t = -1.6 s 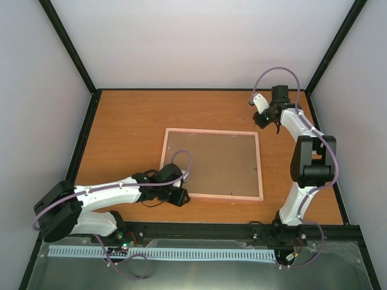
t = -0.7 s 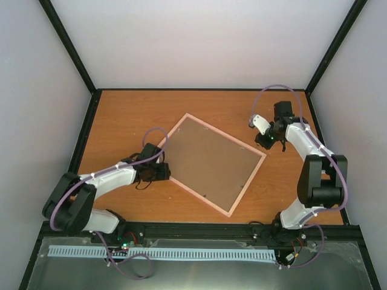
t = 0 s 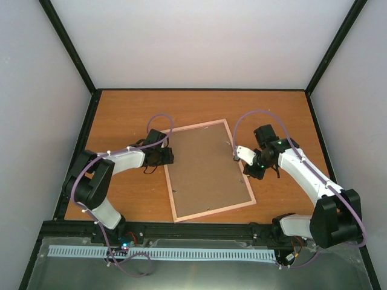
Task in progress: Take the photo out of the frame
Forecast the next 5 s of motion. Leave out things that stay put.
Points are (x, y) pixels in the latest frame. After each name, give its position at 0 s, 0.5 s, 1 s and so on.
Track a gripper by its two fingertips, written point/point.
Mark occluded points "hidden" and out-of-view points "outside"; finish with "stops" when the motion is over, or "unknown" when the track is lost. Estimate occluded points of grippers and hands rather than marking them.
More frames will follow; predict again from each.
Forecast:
pink picture frame: (207, 170) (206, 170) (205, 171) (206, 171) (206, 171) (206, 171) (206, 171) (206, 171) (207, 165) (208, 162) (209, 161)
brown backing board: (207, 170) (206, 170) (205, 171) (206, 171) (206, 171) (206, 171) (206, 171) (206, 171) (207, 165) (208, 162) (209, 161)
yellow-handled screwdriver: hidden hidden (200, 168) (178, 177) (176, 180) (176, 179) (176, 178) (186, 159) hidden hidden hidden
robot's left gripper: (164, 160)/(174, 158) (162, 161)/(172, 159) (163, 173)/(170, 171) (165, 173)/(169, 172) (165, 173)/(169, 171) (165, 172)/(169, 171) (165, 172)/(169, 171) (165, 172)/(169, 171) (167, 163)/(171, 163) (165, 141)/(177, 141) (188, 182)/(195, 185)
robot's right gripper: (245, 172)/(246, 170) (235, 158)/(236, 155) (193, 166)/(194, 164) (175, 175)/(176, 173) (174, 178)/(174, 176) (174, 181)/(174, 179) (173, 181)/(174, 179) (185, 155)/(187, 153) (225, 147)/(227, 145) (251, 129)/(254, 127) (246, 110)/(248, 109)

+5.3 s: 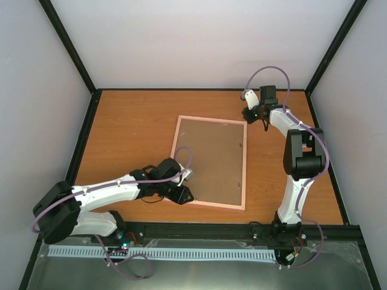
pink picture frame: (209, 161) (209, 161) (208, 160) (207, 158) (208, 158) (214, 162) (218, 170) (220, 178) stops
brown backing board: (209, 161) (209, 161) (208, 160) (207, 158) (208, 158) (214, 162) (218, 170) (220, 178) stops
yellow-handled screwdriver: hidden hidden hidden (254, 143) (252, 142) (252, 141) (248, 141) (242, 141) (221, 147) (197, 155) (186, 164)
robot's left gripper: (188, 197)/(193, 200) (182, 206)/(186, 207) (171, 198)/(180, 199) (158, 189)/(171, 185) (161, 193)/(172, 187) (160, 175)/(165, 172) (166, 159)/(170, 159) (164, 151)/(176, 152) (165, 179)/(176, 179) (168, 187)/(174, 187) (168, 188)/(172, 188)
robot's right gripper: (243, 113)/(245, 112) (244, 120)/(246, 118) (249, 136)/(251, 134) (254, 143)/(256, 141) (252, 143)/(254, 141) (252, 142)/(254, 140) (253, 141)/(255, 139) (246, 142)/(248, 140) (223, 142)/(224, 140) (193, 156)/(194, 154) (181, 168)/(182, 166)

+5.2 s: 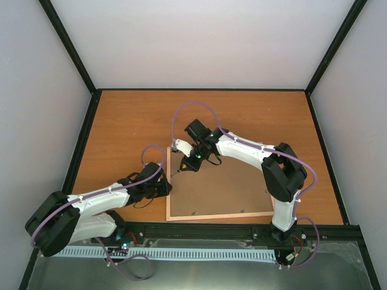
pink picture frame: (220, 181) (219, 181) (219, 181) (218, 181) (220, 174) (223, 166) stops
brown backing board: (220, 181) (219, 181) (219, 181) (218, 181) (220, 174) (223, 166) stops
yellow-handled screwdriver: (181, 169) (180, 170) (181, 167) (201, 148) (213, 149) (226, 149) (225, 151) (219, 161) (216, 166) (216, 167) (201, 161)
robot's left gripper: (167, 188)/(171, 188) (167, 188)/(171, 188) (167, 188)/(171, 187) (166, 187)/(170, 186) (168, 175)/(172, 175) (173, 167)/(177, 167) (177, 151)/(188, 155) (208, 158)/(213, 168) (213, 163)/(216, 171) (215, 167)/(216, 172) (212, 165)/(214, 169)
robot's right gripper: (181, 169)/(182, 167) (179, 170)/(180, 168) (181, 168)/(182, 166) (202, 148)/(204, 146) (230, 145)/(232, 143) (230, 149)/(231, 147) (226, 151)/(228, 149) (218, 161)/(219, 159) (217, 167)/(217, 165) (217, 168)/(217, 166) (216, 170)/(218, 158)

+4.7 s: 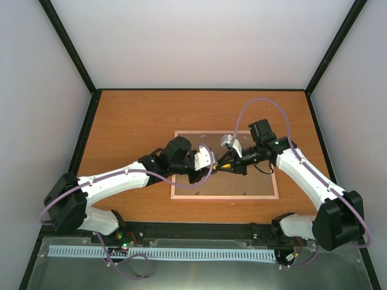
yellow-handled screwdriver: (216, 167) (186, 156) (163, 155) (155, 168) (155, 172) stops
robot's left gripper: (215, 167)/(216, 172) (201, 163)/(203, 167) (157, 161)/(161, 160) (154, 173)/(158, 172) (153, 177)/(157, 176) (152, 175)/(159, 174) (151, 175)/(160, 173) (149, 150)/(166, 149) (145, 147)/(166, 144) (157, 145)/(170, 147) (173, 154)/(186, 161)
robot's right gripper: (217, 168)/(217, 165) (217, 167)/(220, 154) (218, 164)/(224, 151) (219, 164)/(225, 152) (219, 164)/(225, 152) (219, 164)/(225, 152) (219, 164)/(224, 152) (221, 177)/(224, 166) (235, 202)/(235, 190) (238, 199)/(238, 194) (238, 197)/(238, 195)

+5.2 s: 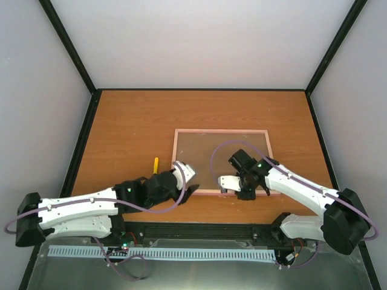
pink picture frame: (223, 161) (221, 158) (222, 157) (221, 158) (219, 159) (219, 158) (220, 155) (208, 143) (200, 134) (207, 151) (214, 159)
sunset photo with white border: hidden hidden hidden hidden hidden hidden hidden hidden (203, 135) (209, 152) (215, 160)
robot's left gripper: (188, 174)/(198, 185) (200, 186)/(206, 202) (209, 185)/(210, 198) (211, 185)/(212, 202) (218, 177)/(218, 189) (223, 177)/(222, 182) (232, 163)/(232, 168) (230, 122)/(234, 127) (196, 108)/(200, 108) (186, 130)/(189, 128) (182, 143)/(184, 141)
robot's right gripper: (238, 193)/(238, 191) (235, 185)/(235, 184) (235, 184)/(235, 182) (234, 184)/(234, 182) (233, 185)/(233, 183) (232, 185)/(232, 183) (238, 133)/(248, 112) (259, 101)/(279, 83) (261, 98)/(280, 81) (250, 131)/(264, 119) (258, 138)/(271, 131)

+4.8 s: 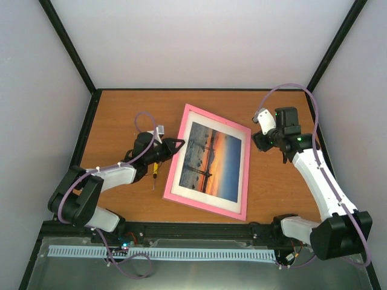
pink picture frame: (211, 162) (224, 152) (238, 157) (238, 159) (237, 161) (237, 161) (237, 161) (237, 161) (237, 156) (221, 143) (186, 129)
sunset photo with white border: (212, 163) (224, 152) (238, 158) (238, 159) stops
robot's left gripper: (181, 144)/(183, 141) (193, 138)/(195, 136) (204, 150)/(210, 146) (190, 148)/(202, 143) (189, 152)/(201, 150) (199, 162)/(211, 162) (194, 164)/(206, 163) (195, 165)/(205, 165) (198, 161)/(203, 161) (189, 148)/(194, 148) (146, 128)/(151, 128)
robot's right gripper: (253, 137)/(267, 129) (258, 147)/(270, 142) (270, 148)/(283, 145) (273, 149)/(285, 146) (270, 154)/(282, 151) (269, 161)/(280, 159) (268, 165)/(279, 163) (269, 167)/(277, 166) (270, 166)/(274, 166) (267, 148)/(280, 146) (259, 141)/(271, 138)

